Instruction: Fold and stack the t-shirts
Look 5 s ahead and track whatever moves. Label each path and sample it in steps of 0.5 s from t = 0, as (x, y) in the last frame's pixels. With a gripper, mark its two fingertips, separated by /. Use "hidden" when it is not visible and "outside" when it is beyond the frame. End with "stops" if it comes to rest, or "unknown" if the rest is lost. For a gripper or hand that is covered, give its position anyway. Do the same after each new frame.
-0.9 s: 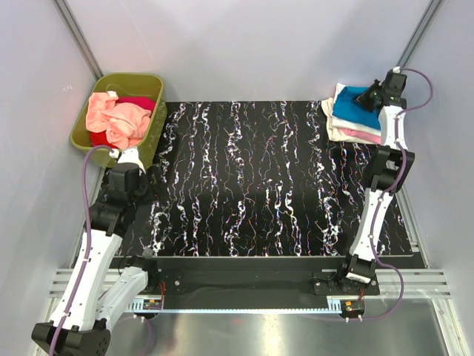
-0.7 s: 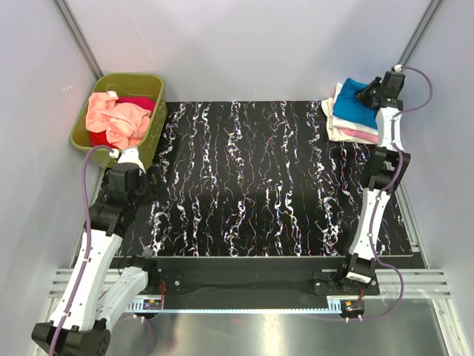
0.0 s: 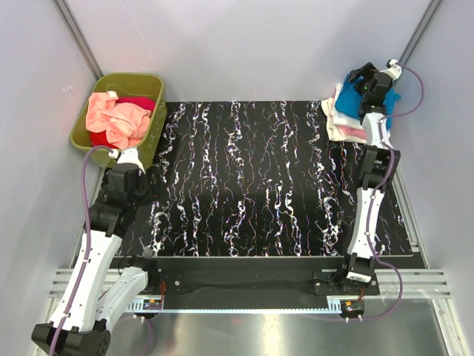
right gripper: (353, 87)/(348, 76) (384, 89)/(380, 77) (366, 92)/(361, 83) (336, 105)/(332, 100) (332, 109)/(328, 107) (333, 111)/(329, 109) (328, 111)/(324, 109) (325, 112)/(320, 109) (325, 112)/(320, 110) (325, 115)/(321, 113) (327, 115)/(322, 112)

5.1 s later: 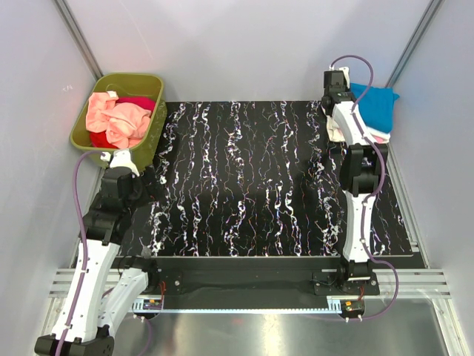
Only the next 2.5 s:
right gripper: (328, 115)/(323, 112) (328, 119)/(322, 117) (366, 112)/(360, 106) (342, 122)/(335, 113) (278, 157)/(268, 147) (265, 205)/(255, 194)

